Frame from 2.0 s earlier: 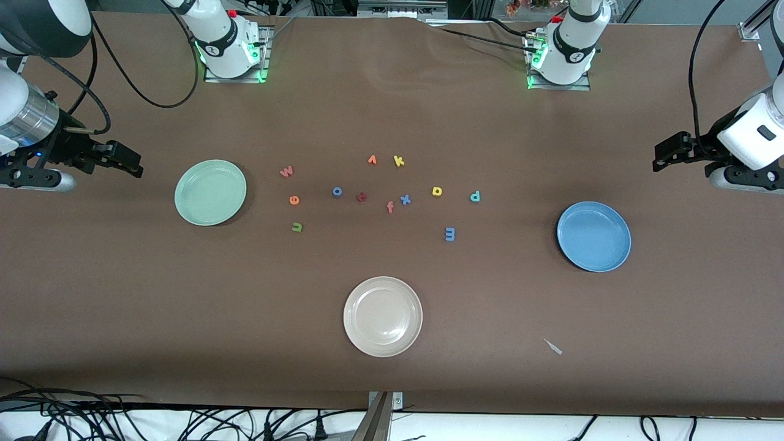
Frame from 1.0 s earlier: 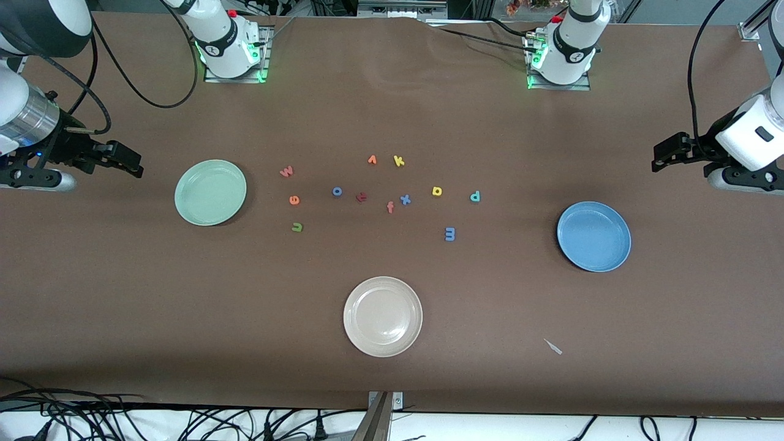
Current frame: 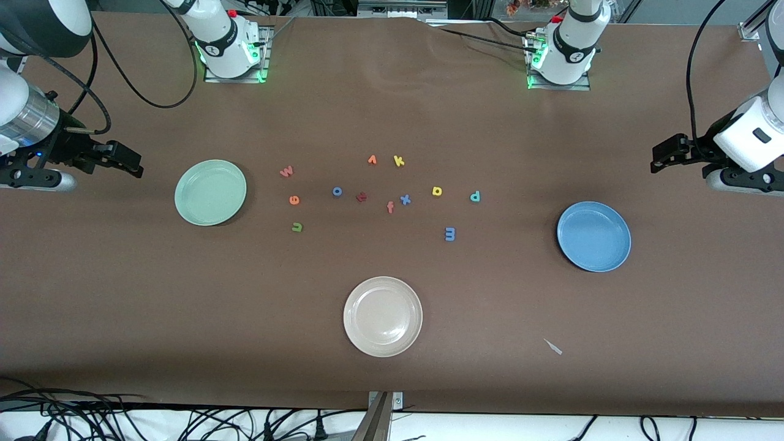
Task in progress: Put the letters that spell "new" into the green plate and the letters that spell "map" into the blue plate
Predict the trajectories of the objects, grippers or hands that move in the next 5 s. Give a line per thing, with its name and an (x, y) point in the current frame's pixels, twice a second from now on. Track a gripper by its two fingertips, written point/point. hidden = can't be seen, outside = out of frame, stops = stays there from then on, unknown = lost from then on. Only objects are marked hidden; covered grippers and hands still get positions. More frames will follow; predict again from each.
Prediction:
robot's left gripper: (653, 168)/(701, 173) (653, 168)/(700, 173) (652, 169)/(699, 174) (652, 169)/(699, 174) (651, 169)/(698, 174) (648, 168)/(696, 174) (648, 169)/(696, 174) (648, 169)/(696, 174) (643, 170)/(690, 175) (585, 176)/(628, 183) (510, 184)/(549, 189)
robot's right gripper: (95, 170)/(139, 174) (95, 170)/(139, 174) (95, 170)/(139, 174) (95, 170)/(139, 174) (95, 170)/(139, 174) (95, 170)/(139, 174) (95, 170)/(139, 174) (96, 170)/(140, 174) (116, 178)/(157, 181) (118, 188)/(159, 193) (197, 192)/(228, 209)

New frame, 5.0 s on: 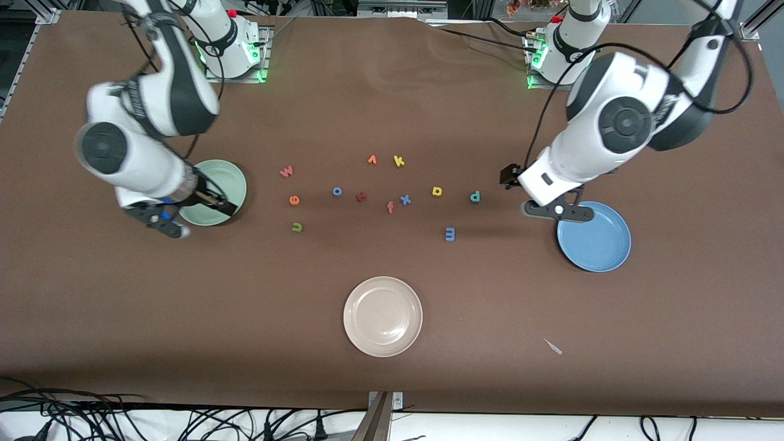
robot's left gripper: (509, 185)/(548, 190) (470, 187)/(505, 190) (466, 195)/(498, 197) (459, 197)/(490, 198) (459, 196)/(489, 198) (463, 195)/(489, 197) (467, 198)/(482, 199) (469, 197)/(480, 198) (471, 198)/(481, 198) (488, 201)/(498, 202) (551, 217)/(561, 220)
robot's right gripper: (198, 192)/(230, 209) (255, 171)/(274, 194) (271, 160)/(287, 184) (273, 159)/(286, 182) (279, 160)/(291, 181) (285, 168)/(292, 181) (286, 173)/(290, 179) (238, 176)/(244, 182) (219, 173)/(230, 182) (231, 176)/(254, 194) (271, 184)/(290, 202)

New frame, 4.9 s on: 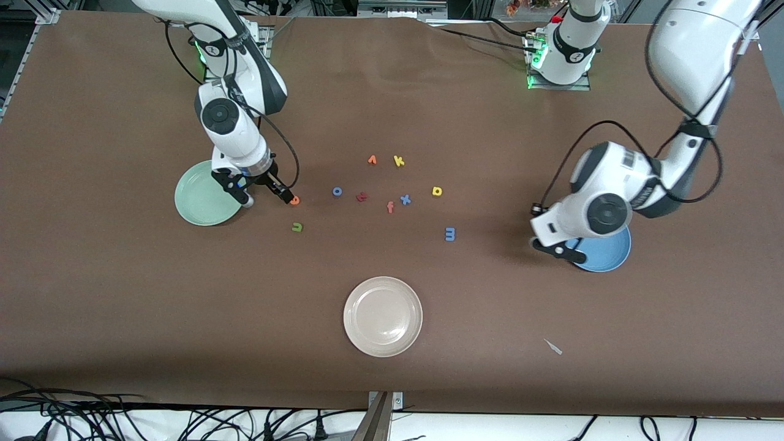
orange letter e: (294, 200) (294, 200) (293, 200) hidden hidden hidden hidden hidden (196, 191) stops
robot's left gripper: (542, 215)/(552, 218) (588, 221)/(598, 226) (562, 219)/(590, 231) (499, 205)/(531, 214) (441, 186)/(472, 194) (424, 187)/(455, 192) (425, 190)/(455, 194) (425, 188)/(449, 192) (427, 189)/(445, 191) (430, 190)/(441, 191) (435, 195)/(445, 196)
robot's right gripper: (268, 183)/(287, 201) (284, 188)/(302, 203) (290, 196)/(300, 205) (289, 204)/(295, 210) (234, 201)/(242, 206) (190, 187)/(201, 192) (188, 193)/(214, 205) (238, 217)/(269, 229) (263, 226)/(295, 235) (276, 223)/(305, 231) (286, 225)/(308, 231)

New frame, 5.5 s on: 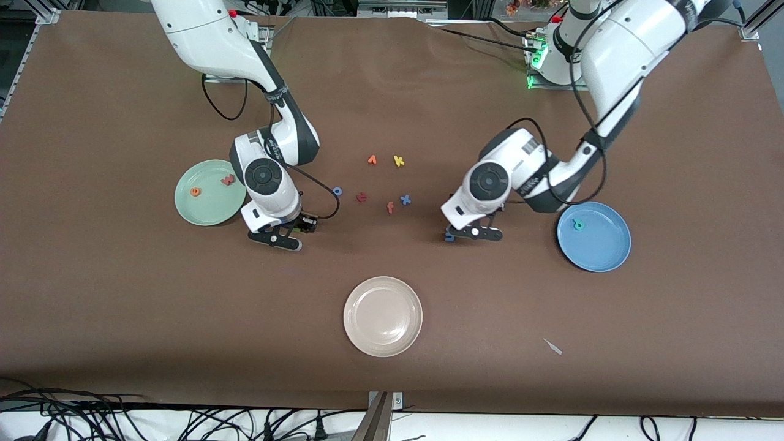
robot's left gripper: (467, 206)/(477, 207) (525, 218)/(535, 221) (583, 226)/(592, 231) (565, 221)/(591, 235) (511, 230)/(544, 238) (456, 226)/(489, 230) (444, 229)/(476, 232) (437, 231)/(468, 233) (437, 230)/(463, 232) (441, 232)/(458, 233) (445, 233)/(454, 234)
robot's right gripper: (288, 226)/(306, 230) (294, 227)/(302, 229) (265, 223)/(274, 225) (205, 206)/(215, 208) (206, 199)/(219, 201) (189, 205)/(222, 211) (155, 212)/(195, 215) (112, 209)/(159, 211) (74, 188)/(121, 191) (57, 173)/(103, 174) (58, 160)/(103, 163)

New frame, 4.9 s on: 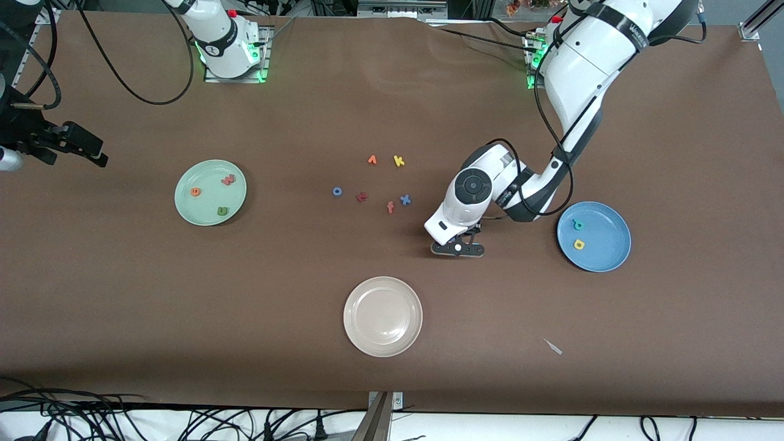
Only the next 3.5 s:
robot's left gripper: (444, 233)/(454, 234) (464, 238)/(473, 238) (525, 237)/(535, 239) (573, 231)/(582, 236) (589, 227)/(609, 240) (607, 222)/(640, 239) (614, 215)/(652, 228) (636, 202)/(676, 212)

